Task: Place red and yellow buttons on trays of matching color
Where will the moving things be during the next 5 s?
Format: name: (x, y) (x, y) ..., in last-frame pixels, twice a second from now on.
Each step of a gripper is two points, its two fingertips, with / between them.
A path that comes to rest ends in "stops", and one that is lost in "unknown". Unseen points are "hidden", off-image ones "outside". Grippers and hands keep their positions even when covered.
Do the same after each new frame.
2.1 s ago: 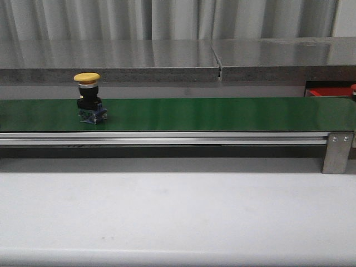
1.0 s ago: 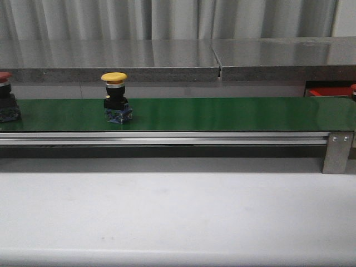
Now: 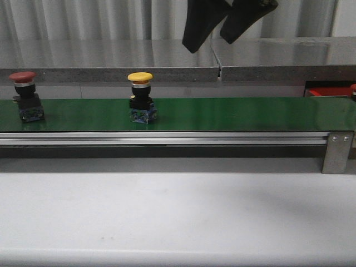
yellow push button: (142, 98) (155, 98) (167, 98) (180, 98) (194, 81) (260, 47) hidden hidden hidden hidden hidden
red push button: (27, 97) (40, 97) (52, 97) (65, 97) (77, 97) (89, 97) (101, 97) (113, 97) (126, 97) (139, 97) (151, 97)
robot's right gripper: (199, 46)/(229, 43) (181, 66)/(210, 65) (174, 77)/(203, 75) (173, 86)/(201, 84) (183, 85)/(201, 84) (239, 30)/(260, 31) outside outside outside outside outside

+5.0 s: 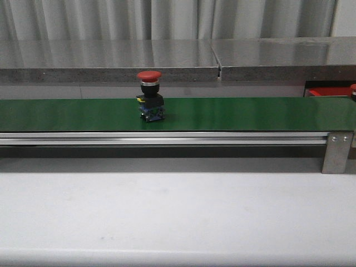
red push button: (151, 97) (163, 96) (176, 96) (189, 96) (202, 96) (216, 96) (225, 80) (331, 38) hidden hidden hidden
robot's right gripper: outside outside (282, 35)/(316, 33) (238, 64)/(263, 59) (214, 85)/(237, 80) (209, 84)/(227, 80) (217, 68)/(232, 66) (319, 26)/(339, 25) outside outside outside

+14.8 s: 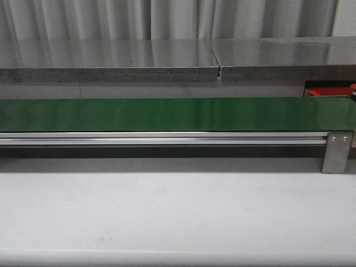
yellow push button: hidden hidden hidden (2, 97) (12, 96) (22, 96) (33, 96) (45, 96) (57, 96) (69, 96) (81, 96)

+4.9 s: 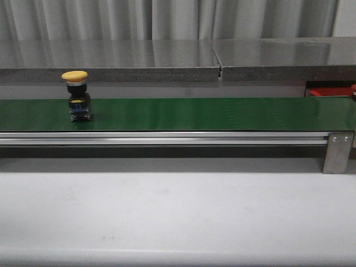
yellow push button: (78, 96) (90, 96) (102, 96) (114, 96) (127, 96) (139, 96) (152, 96) (165, 96) (178, 96) (186, 94) (194, 93)
red push button: hidden hidden hidden (3, 102) (10, 100) (16, 97) (28, 96) (40, 96) (53, 96) (64, 96) (74, 96)
robot's right gripper: outside outside outside outside outside (298, 21)/(334, 19) (308, 44)/(340, 38) (260, 64)/(289, 59) (213, 83)/(241, 77) (189, 82)/(216, 79) (192, 86)/(208, 84)

